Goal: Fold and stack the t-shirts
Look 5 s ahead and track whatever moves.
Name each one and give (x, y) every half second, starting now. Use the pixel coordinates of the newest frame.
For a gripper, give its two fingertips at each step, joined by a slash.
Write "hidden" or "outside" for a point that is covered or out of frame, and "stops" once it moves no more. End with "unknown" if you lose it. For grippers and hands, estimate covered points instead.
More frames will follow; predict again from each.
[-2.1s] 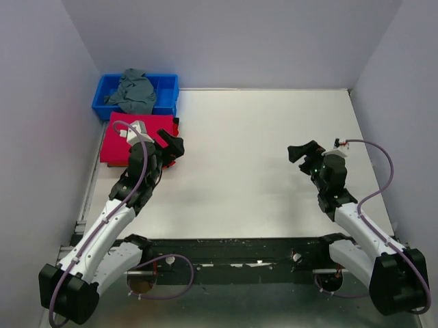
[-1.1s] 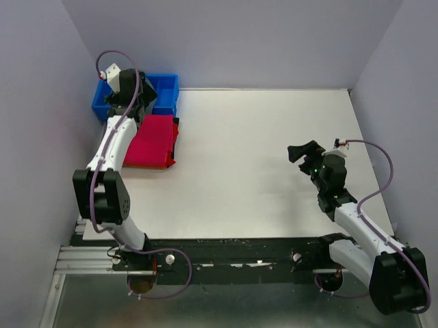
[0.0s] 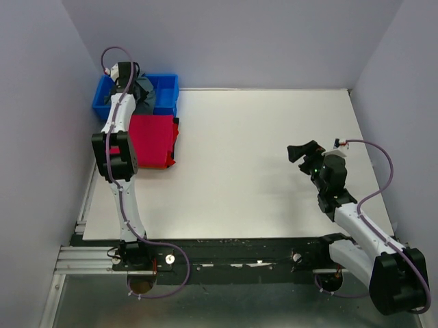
grey-blue t-shirt: (135, 94) (136, 94) (135, 94) (134, 94) (178, 81) (251, 111) (260, 161) (260, 161) (260, 161) (261, 160) (260, 156)
robot's left gripper: (142, 99)/(142, 99) (137, 91)/(141, 87) (137, 101)/(147, 91) (139, 94)/(139, 94) (160, 32)/(160, 32) (206, 55)/(214, 51) (205, 141)/(222, 136) (257, 169)/(274, 176) (259, 180)/(276, 188) (264, 191)/(265, 191) (235, 146)/(235, 146)
robot's right gripper: (291, 146)/(305, 156) (291, 146)/(305, 155) (291, 146)/(306, 155) (291, 146)/(306, 155) (292, 145)/(306, 154) (298, 145)/(312, 155) (299, 151)/(314, 161) (306, 151)/(318, 161) (307, 150)/(319, 161) (308, 150)/(320, 161) (308, 156)/(318, 168)

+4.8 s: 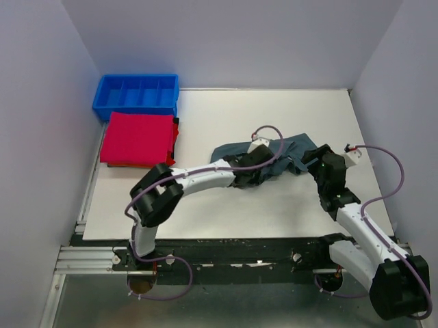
grey-blue t-shirt: (261, 157) (256, 155) (259, 158) (256, 157) (247, 157) (230, 152) (226, 156) (227, 156) (227, 156) (227, 156) (243, 153)
robot's left gripper: (252, 175)/(252, 175) (213, 129)/(213, 129) (200, 143)/(200, 143) (194, 140)/(194, 140) (175, 133)/(175, 133) (161, 108)/(161, 108) (164, 117)/(164, 117) (163, 124)/(163, 124) (163, 123)/(163, 123) (163, 123)/(163, 123) (166, 120)/(166, 120)
robot's right gripper: (308, 151)/(319, 163) (314, 159)/(322, 170) (312, 158)/(318, 170) (310, 167)/(310, 167) (327, 142)/(327, 142) (350, 105)/(350, 105) (335, 118)/(344, 132) (306, 157)/(316, 168) (298, 165)/(306, 175) (296, 168)/(297, 170) (309, 150)/(309, 150)

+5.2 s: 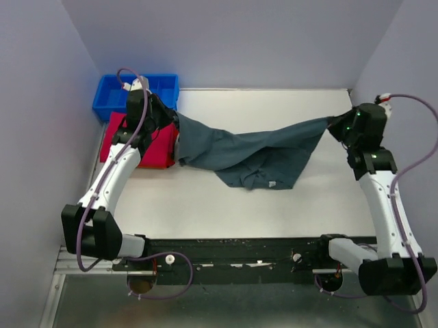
grey-blue t-shirt: (250, 152) (275, 138) (272, 148) (269, 148) (268, 148) (268, 148) (268, 148) (266, 149) (267, 143) (277, 126) (265, 147)
robot's left gripper: (174, 111)/(174, 111) (193, 81)/(193, 81) (203, 103)/(216, 97) (189, 142)/(201, 138) (199, 156)/(212, 153) (208, 158)/(217, 156) (210, 154)/(210, 154) (201, 141)/(201, 141) (186, 127)/(186, 127) (161, 70)/(161, 70) (116, 44)/(116, 44)
robot's right gripper: (330, 120)/(330, 120) (366, 112)/(366, 112) (341, 133)/(341, 133) (338, 139)/(338, 139) (334, 142)/(334, 142) (334, 140)/(334, 140) (335, 141)/(335, 141) (324, 156)/(324, 156) (330, 121)/(330, 121) (375, 76)/(375, 76) outside

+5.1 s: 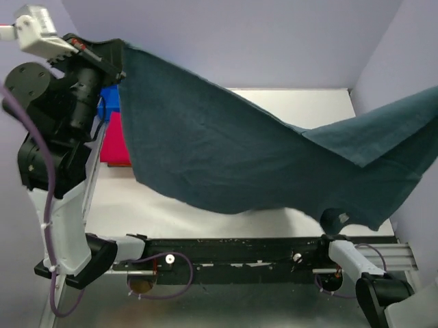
grey-blue t-shirt: (264, 150) (242, 179) (256, 89) (257, 113) (255, 151) (255, 150) (256, 146) stops
robot's left gripper: (121, 40)/(121, 40) (180, 92)/(180, 92) (165, 37)/(165, 37) (178, 136)/(178, 136) (175, 169)/(175, 169) (177, 169)/(177, 169) (175, 153)/(175, 153) (173, 150)/(173, 150) (176, 147)/(176, 147) (177, 145)/(177, 145) (173, 140)/(184, 131)
robot's right gripper: outside (330, 75)/(330, 75) (382, 27)/(382, 27) (342, 119)/(342, 119) (334, 174)/(334, 174) (331, 163)/(331, 163) (330, 141)/(330, 141) (327, 133)/(327, 133) (329, 130)/(329, 130) (326, 129)/(326, 129) (323, 126)/(329, 135)

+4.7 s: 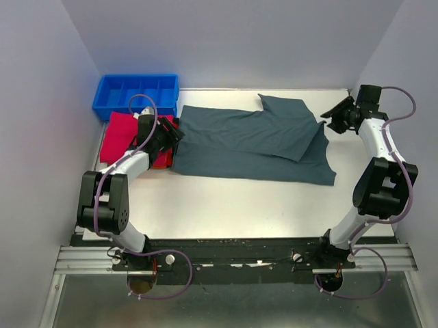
grey-blue t-shirt: (255, 143) (255, 143) (255, 143) (260, 145) (264, 146) (264, 146) (264, 146) (257, 140) (262, 147) (263, 151) (263, 153)
robot's left gripper: (173, 141)/(183, 133) (175, 145)/(184, 139) (167, 170)/(175, 163) (167, 172)/(174, 164) (177, 178)/(184, 171) (181, 182)/(187, 176) (186, 176)/(186, 176) (184, 170)/(184, 170) (181, 175)/(181, 175) (178, 182)/(179, 181) (172, 172)/(181, 167)
robot's right gripper: (322, 116)/(328, 125) (330, 152)/(333, 158) (324, 178)/(327, 185) (325, 182)/(325, 182) (341, 181)/(341, 181) (339, 181)/(339, 181) (338, 182)/(338, 182) (347, 133)/(347, 133) (335, 186)/(335, 186) (339, 190)/(341, 198) (340, 169)/(344, 176)

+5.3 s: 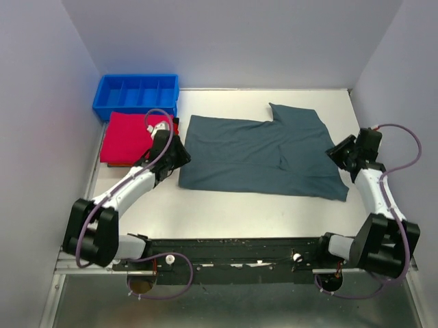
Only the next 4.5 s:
robot's left gripper: (180, 160)/(189, 155) (188, 125)/(199, 120) (189, 123)/(199, 117) (190, 124)/(199, 119) (188, 121)/(197, 115) (186, 121)/(195, 115) (183, 120)/(191, 114) (184, 118)/(191, 114) (185, 119)/(192, 115) (186, 113)/(194, 110)
robot's right gripper: (328, 152)/(331, 156) (327, 119)/(331, 124) (321, 99)/(329, 107) (317, 104)/(327, 114) (316, 115)/(324, 123) (316, 120)/(320, 123) (316, 123)/(316, 123) stops

